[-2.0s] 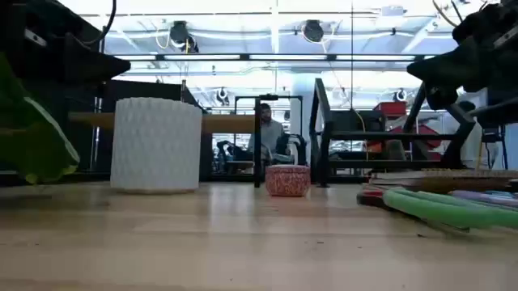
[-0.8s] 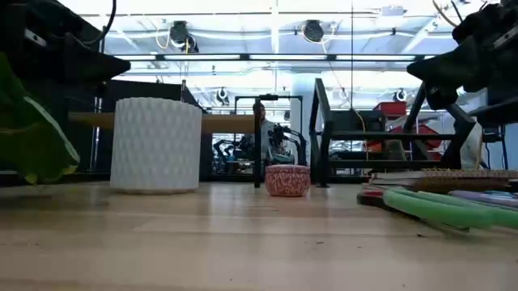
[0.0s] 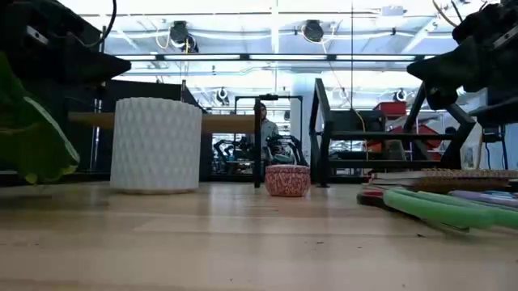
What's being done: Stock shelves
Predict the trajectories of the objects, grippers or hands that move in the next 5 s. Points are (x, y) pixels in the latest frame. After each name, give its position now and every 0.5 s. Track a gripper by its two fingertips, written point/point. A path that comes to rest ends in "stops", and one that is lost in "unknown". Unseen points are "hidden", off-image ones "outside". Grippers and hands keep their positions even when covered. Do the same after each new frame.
white textured pot: (156, 145) (156, 145) (156, 145) (156, 145) (156, 145) (156, 145) (158, 144) (164, 120) (163, 49) (152, 70) (147, 85)
left gripper: (131, 65)/(127, 67) (136, 7)/(132, 11) (178, 14)/(174, 17) (191, 33)/(194, 44) (169, 84)/(173, 88) (153, 122)/(159, 123) (159, 132)/(164, 131) (164, 108)/(168, 108) (162, 39)/(165, 40) (144, 63)/(148, 63) (137, 80)/(141, 80)

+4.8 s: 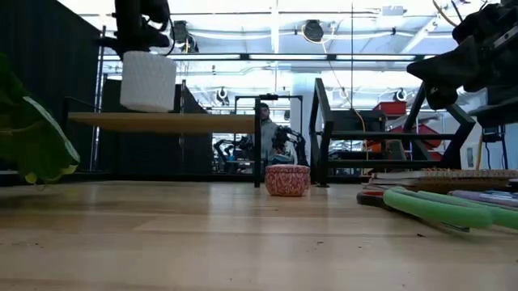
white textured pot: (148, 82) (147, 89) (147, 90) (148, 90) (148, 91) (146, 91) (140, 91) stops
left gripper: (138, 76)/(142, 76) (135, 87)/(139, 87) (162, 68)/(163, 68) (191, 47)/(189, 48) (197, 63)/(195, 63) (185, 87)/(186, 85) (181, 73)/(181, 72) (217, 26)/(215, 26) (243, 23)/(241, 24) (266, 61)/(263, 63) (276, 82)/(273, 84)
right gripper: (407, 69)/(410, 71) (407, 69)/(410, 71) (407, 69)/(410, 71) (407, 69)/(410, 71) (407, 69)/(410, 71) (407, 69)/(410, 71) (407, 69)/(410, 71) (407, 69)/(410, 71) (407, 68)/(410, 71) (409, 62)/(412, 64) (417, 47)/(419, 50)

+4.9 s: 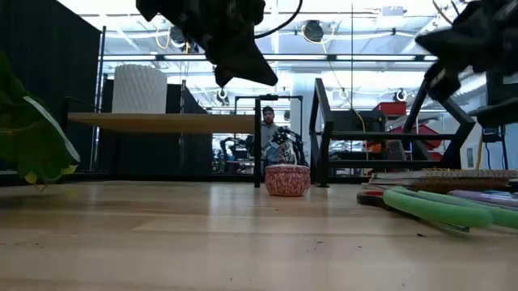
purple pen: (489, 198) (489, 198) (489, 198) (489, 198) (489, 198) (489, 198) (488, 197) (467, 178) (435, 139) (387, 105) (338, 72)
left gripper: (276, 82)/(273, 84) (278, 81)/(275, 83) (279, 80)/(276, 82) (279, 79)/(276, 82) (279, 79)/(276, 82) (279, 79)/(276, 82) (279, 79)/(276, 82) (280, 79)/(277, 81) (284, 73)/(280, 76) (291, 62)/(287, 65) (299, 48)/(295, 55)
right gripper: (415, 40)/(418, 43) (422, 78)/(422, 79) (436, 118)/(431, 118) (457, 161)/(447, 159) (464, 194)/(451, 190) (459, 199)/(451, 196) (455, 197)/(450, 195) (428, 175)/(424, 173) (391, 131)/(387, 130) (355, 89)/(356, 91) (322, 49)/(326, 54)

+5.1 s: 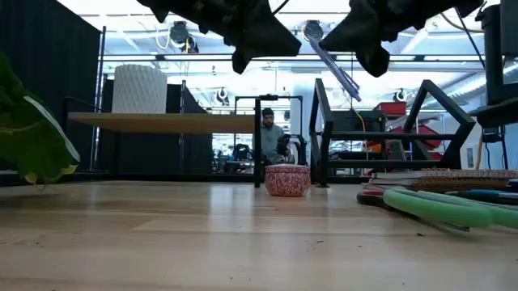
purple pen: (332, 65) (318, 46) (316, 43) (291, 38) (266, 33) hidden (160, 49) (159, 54) (157, 59) hidden hidden
left gripper: (300, 45)/(296, 54) (314, 14)/(309, 37) (317, 16)/(312, 37) (294, 15)/(289, 28) (270, 14)/(265, 20) (212, 22)/(206, 22) (174, 32)/(169, 32) (165, 40)/(160, 40) (162, 51)/(156, 50) (160, 63)/(153, 63) (165, 49)/(151, 49)
right gripper: (319, 44)/(323, 49) (311, 19)/(314, 23) (308, 15)/(312, 20) (335, 13)/(336, 24) (362, 11)/(359, 27) (352, 42)/(352, 54) (344, 59)/(346, 70) stops

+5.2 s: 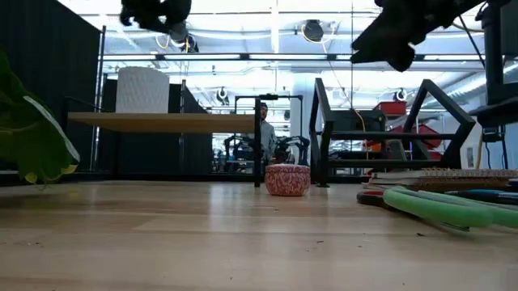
black pen: (486, 196) (486, 196) (486, 196) (486, 196) (486, 196) (469, 153) (378, 70) hidden (344, 179) (345, 187) (346, 188)
left gripper: (185, 37)/(168, 33) (235, 15)/(227, 24) (257, 48)/(249, 57) (259, 50)/(251, 59) (260, 51)/(251, 60) (260, 51)/(251, 60) (281, 28)/(274, 43) (314, 9)/(308, 27) (319, 18)/(313, 34) (299, 49)/(292, 62) (279, 56)/(272, 68)
right gripper: (351, 46)/(350, 61) (463, 139)/(451, 139) (468, 183)/(455, 179) (468, 197)/(457, 193) (465, 200)/(457, 196) (420, 145)/(415, 142) (352, 44)/(353, 46) (324, 0)/(327, 2) (330, 30)/(332, 32) (345, 105)/(343, 108) (339, 167)/(335, 167)

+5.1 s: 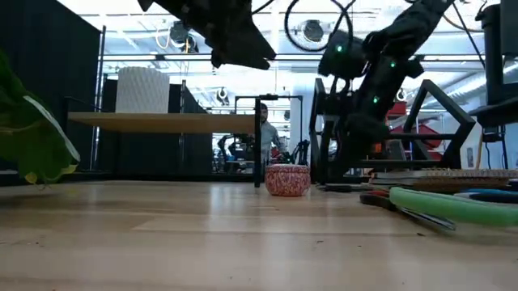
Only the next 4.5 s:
black pen: (346, 188) (346, 188) (346, 166) (346, 145) (327, 147) (296, 164) (264, 182) (257, 186) stops
left gripper: (275, 57)/(269, 68) (274, 59)/(268, 70) (275, 58)/(269, 69) (276, 57)/(269, 68) (278, 58)/(271, 69) (282, 61)/(275, 72) (286, 64)/(278, 74) (256, 104)/(246, 108) (262, 160)/(250, 159) (262, 188)/(250, 185)
right gripper: (337, 179)/(332, 178) (337, 192)/(333, 189) (333, 168)/(330, 166) (329, 144)/(327, 142) (325, 125)/(324, 124) (321, 109)/(321, 110) (317, 92)/(318, 97) (296, 127)/(298, 130) (298, 137)/(300, 141) (298, 137)/(300, 141)

